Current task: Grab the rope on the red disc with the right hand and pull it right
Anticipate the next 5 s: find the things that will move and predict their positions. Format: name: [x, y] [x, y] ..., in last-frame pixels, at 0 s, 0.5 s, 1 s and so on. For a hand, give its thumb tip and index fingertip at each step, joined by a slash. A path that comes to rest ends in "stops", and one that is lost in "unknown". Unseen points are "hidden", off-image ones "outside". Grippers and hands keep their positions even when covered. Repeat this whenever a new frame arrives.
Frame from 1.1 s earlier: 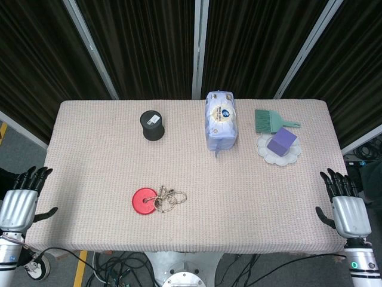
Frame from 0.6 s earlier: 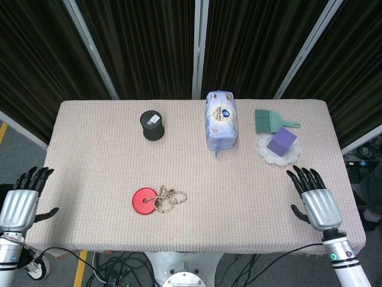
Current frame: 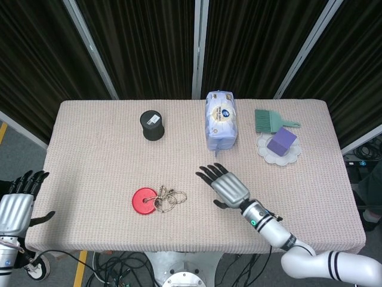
red disc: [145, 201] [145, 201] [145, 201] [145, 201] [145, 201] [145, 201] [145, 201] [167, 197] [217, 192] [255, 190] [267, 189]
beige rope: [168, 199] [168, 199] [167, 199] [166, 201] [165, 202] [165, 201] [166, 199] [191, 190] [244, 186] [280, 184] [279, 182]
left robot hand: [54, 212]/[49, 173] [46, 214]/[40, 175] [43, 216]/[36, 177] [41, 216]/[34, 177] [41, 216]/[34, 177] [42, 216]/[35, 177] [42, 216]/[35, 177] [46, 216]/[40, 177] [51, 215]/[46, 176] [53, 215]/[48, 176] [53, 215]/[49, 176]
right robot hand: [214, 201]/[196, 173] [188, 204]/[169, 178] [176, 207]/[157, 184] [172, 205]/[157, 187] [172, 199]/[166, 192] [174, 194]/[171, 190] [178, 187]/[175, 185] [216, 181]/[213, 178] [272, 181]/[271, 178] [303, 179]/[302, 175] [285, 175]/[283, 171]

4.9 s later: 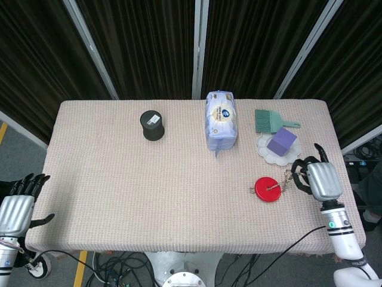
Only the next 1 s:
beige rope: [284, 182] [257, 181] [250, 176]
right robot hand: [294, 174]/[292, 171] [247, 177]/[245, 173] [269, 197]/[255, 160]

